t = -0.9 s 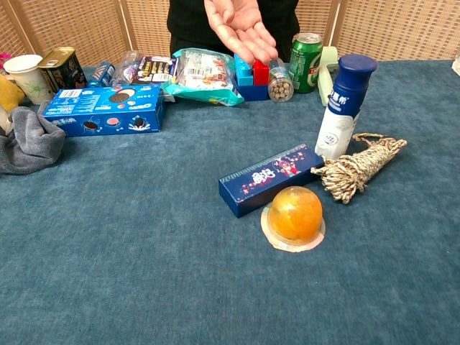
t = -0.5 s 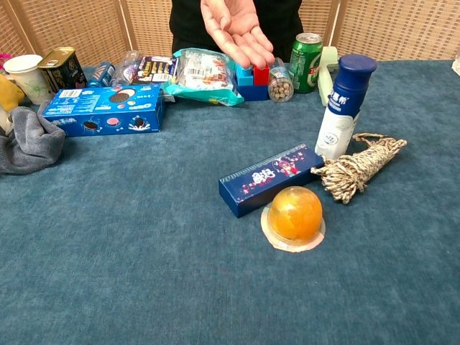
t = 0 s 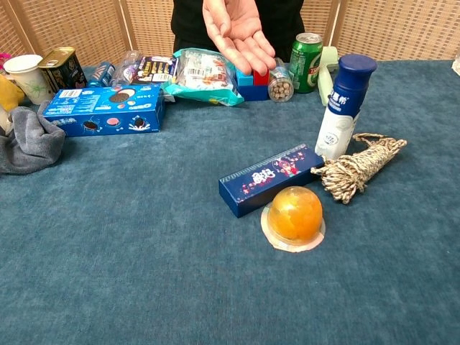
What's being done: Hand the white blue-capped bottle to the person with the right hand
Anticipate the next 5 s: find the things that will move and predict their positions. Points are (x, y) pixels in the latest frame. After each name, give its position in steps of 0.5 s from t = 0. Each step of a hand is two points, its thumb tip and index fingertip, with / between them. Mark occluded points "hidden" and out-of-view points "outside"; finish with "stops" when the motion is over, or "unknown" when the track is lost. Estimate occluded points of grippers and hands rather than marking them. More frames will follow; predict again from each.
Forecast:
white bottle with blue cap: (344, 108) (344, 108) (344, 108) (344, 108) (360, 116) (408, 83) (408, 23) hidden hidden (285, 5) (275, 9)
bundle of beige rope: (359, 167) (359, 167) (359, 167) (359, 167) (375, 175) (390, 184) stops
human hand on the left: (224, 34)/(247, 72) (222, 38)/(246, 76) (219, 42)/(245, 80) (216, 44)/(243, 83) (219, 46)/(248, 84) (226, 48)/(255, 84) (234, 45)/(264, 81) (252, 30)/(287, 62) (262, 18)/(294, 45) (258, 22)/(284, 43) (248, 34)/(276, 52)
right robot hand: outside (400, 147)/(387, 88) (372, 143)/(360, 82) (335, 132)/(327, 84) (335, 119)/(336, 99) (380, 58)/(386, 47) outside outside outside outside outside

